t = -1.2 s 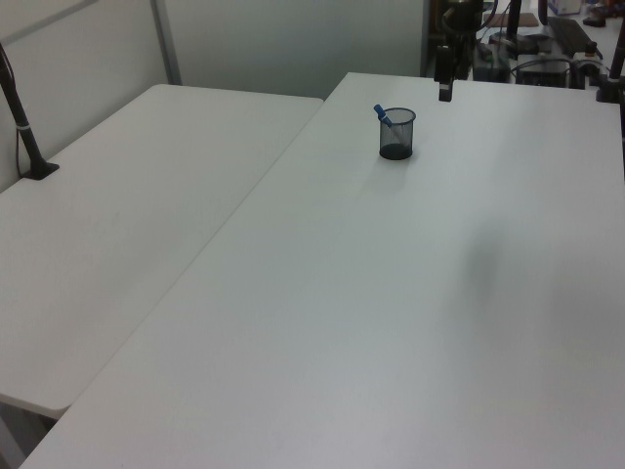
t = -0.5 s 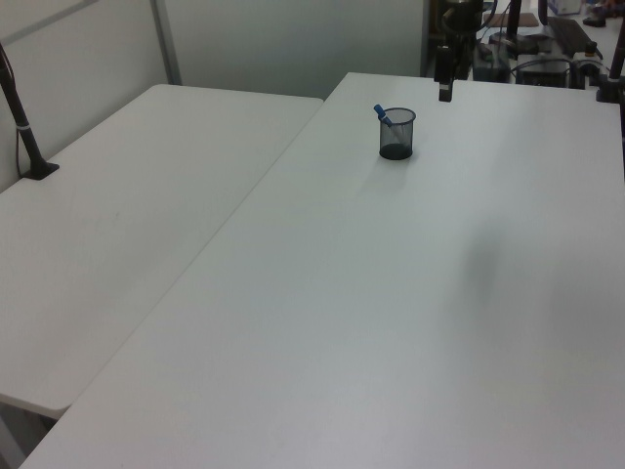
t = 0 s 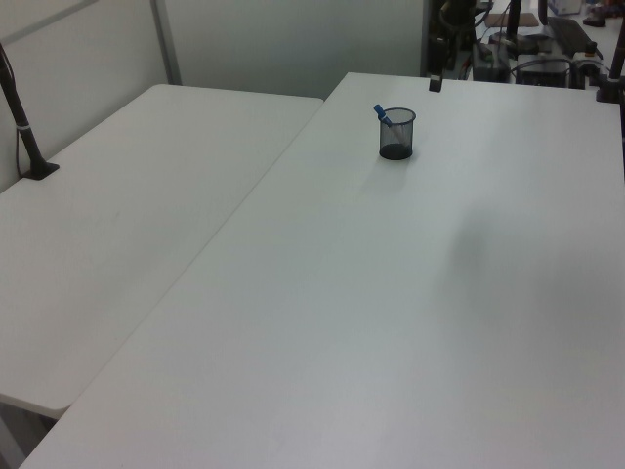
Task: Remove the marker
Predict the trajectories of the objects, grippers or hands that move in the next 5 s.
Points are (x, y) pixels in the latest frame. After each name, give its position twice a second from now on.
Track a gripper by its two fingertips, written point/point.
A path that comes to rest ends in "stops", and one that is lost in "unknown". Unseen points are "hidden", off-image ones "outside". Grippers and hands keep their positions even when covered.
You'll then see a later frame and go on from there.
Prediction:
blue and white marker: (393, 129) (393, 129) (393, 129) (393, 129) (393, 129) (393, 128) (394, 99) (401, 104) (400, 152) (401, 186) (401, 200)
gripper: (448, 70)/(435, 91) (421, 71)/(407, 91) (406, 81)/(391, 101) (387, 95)/(374, 112) (381, 105)/(376, 112) (379, 106)/(376, 110) (377, 72)/(374, 75) (389, 68)/(386, 72) (378, 127)/(375, 130) (376, 174)/(373, 177) (373, 166)/(362, 179)

